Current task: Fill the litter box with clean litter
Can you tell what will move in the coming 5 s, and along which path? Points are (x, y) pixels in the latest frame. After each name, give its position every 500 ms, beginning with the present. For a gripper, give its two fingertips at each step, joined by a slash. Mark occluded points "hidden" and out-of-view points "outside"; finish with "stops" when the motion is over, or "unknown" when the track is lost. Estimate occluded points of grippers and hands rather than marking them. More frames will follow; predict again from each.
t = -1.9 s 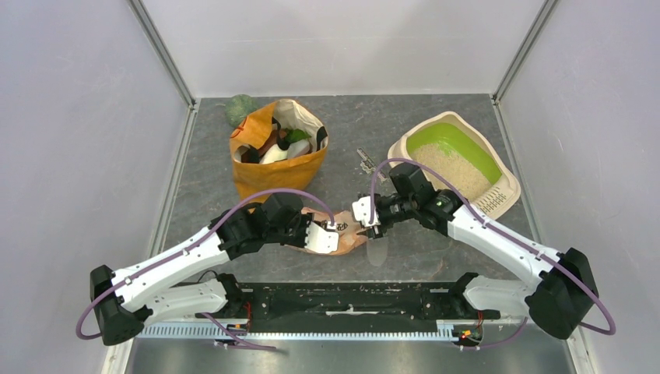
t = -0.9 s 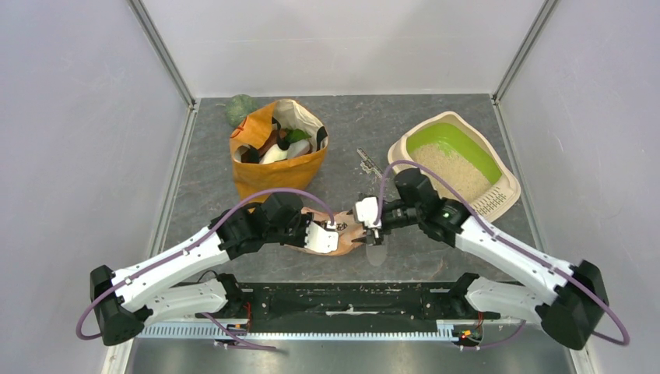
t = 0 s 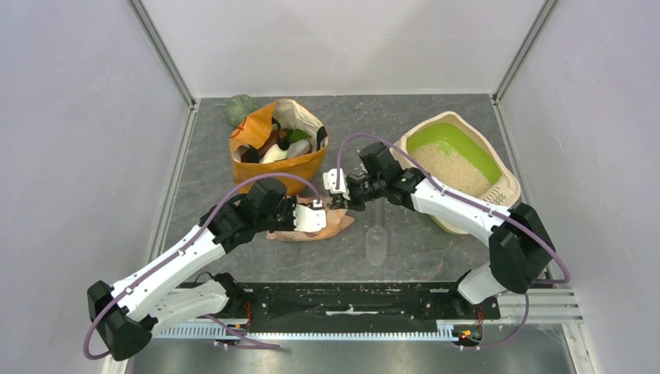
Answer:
long cream bag clip: (370, 165) (370, 165) (370, 165) (370, 165) (370, 165) (371, 163) (375, 152) (377, 134) (372, 156) (363, 178) (357, 180)
robot's left gripper: (292, 210)/(292, 210) (290, 199)/(291, 217) (293, 187)/(296, 216) (294, 184)/(298, 214) (293, 183)/(297, 213) (293, 183)/(297, 213) (295, 176)/(301, 208) (308, 160)/(318, 193) (325, 154)/(334, 189) (348, 146)/(354, 166) (354, 157)/(354, 157)
robot's right gripper: (331, 206)/(331, 206) (350, 196)/(352, 177) (367, 161)/(375, 151) (365, 169)/(371, 159) (365, 164)/(371, 153) (370, 157)/(370, 157) (373, 150)/(373, 150) (386, 121)/(386, 121) (387, 158)/(387, 158) (370, 178)/(370, 178) (364, 171)/(364, 171)

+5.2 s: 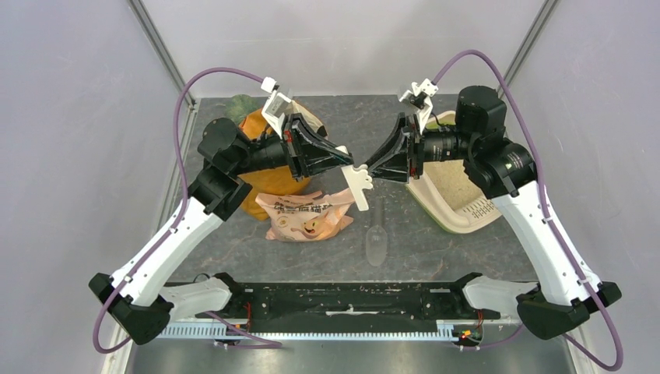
long cream bag clip: (356, 180) (352, 170) (353, 171) (353, 172) (364, 176) (383, 186) (355, 194) (327, 203) (312, 207) stops
robot's left gripper: (353, 156)/(353, 156) (348, 148)/(348, 148) (350, 148)/(350, 148) (350, 148)/(350, 148) (313, 136)/(321, 154) (293, 191)/(295, 210) (280, 196)/(282, 212) (276, 200)/(276, 217) (282, 210)/(281, 215) (283, 208)/(283, 211) (283, 209)/(283, 209)
robot's right gripper: (364, 172)/(364, 163) (373, 160)/(370, 146) (364, 169)/(362, 158) (361, 166)/(361, 163) (373, 165)/(373, 163) (396, 185)/(396, 182) (374, 195)/(373, 192) (358, 189)/(357, 186) (348, 192)/(347, 189) stops

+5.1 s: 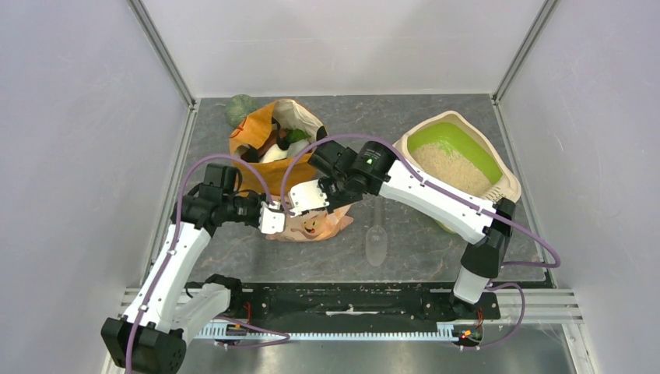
robot's left gripper: (283, 209)/(283, 209) (283, 210)/(283, 210) (283, 210)/(283, 210) (284, 210)/(284, 210) (284, 210)/(284, 210) (284, 210)/(284, 210) (284, 210)/(284, 210) (285, 210)/(285, 210) (285, 203)/(285, 211) (288, 181)/(288, 199) (298, 182)/(296, 201)
robot's right gripper: (344, 195)/(343, 192) (340, 197)/(340, 194) (336, 199)/(335, 195) (332, 202)/(331, 199) (330, 203)/(329, 200) (330, 203)/(329, 200) (328, 204)/(327, 200) (329, 212)/(326, 191) (351, 184)/(357, 156) (375, 217)/(376, 194) (359, 204)/(359, 182)

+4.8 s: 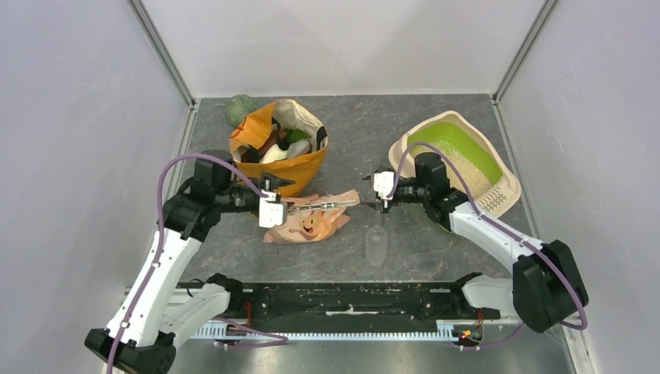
robot's left gripper: (295, 183)/(295, 202) (311, 183)/(309, 205) (313, 181)/(315, 203) (323, 190)/(324, 212) (327, 196)/(329, 215) (331, 203)/(331, 203) (325, 202)/(325, 202) (325, 201)/(325, 201) (324, 196)/(325, 205) (322, 181)/(326, 209) (316, 164)/(326, 193)
robot's right gripper: (361, 202)/(362, 180) (357, 212)/(355, 192) (351, 208)/(349, 192) (349, 201)/(349, 201) (350, 200)/(350, 200) (350, 201)/(350, 201) (350, 201)/(350, 201) (351, 201)/(351, 201) (351, 201)/(351, 201) (351, 201)/(351, 201) (349, 201)/(347, 184)

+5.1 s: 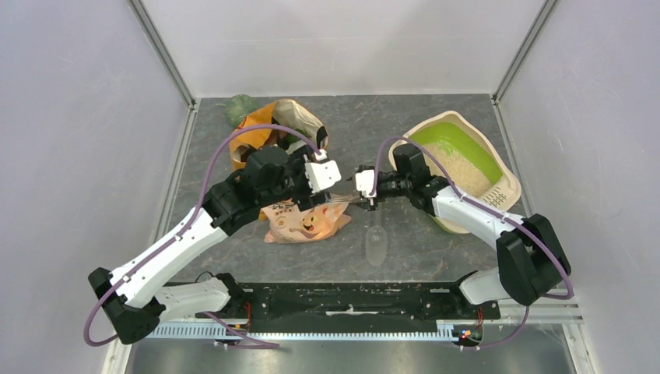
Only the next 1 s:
robot's left gripper: (315, 161)/(326, 189) (302, 127)/(322, 153) (237, 114)/(264, 120)
robot's right gripper: (350, 203)/(348, 180) (362, 202)/(363, 171) (413, 134)/(439, 117)

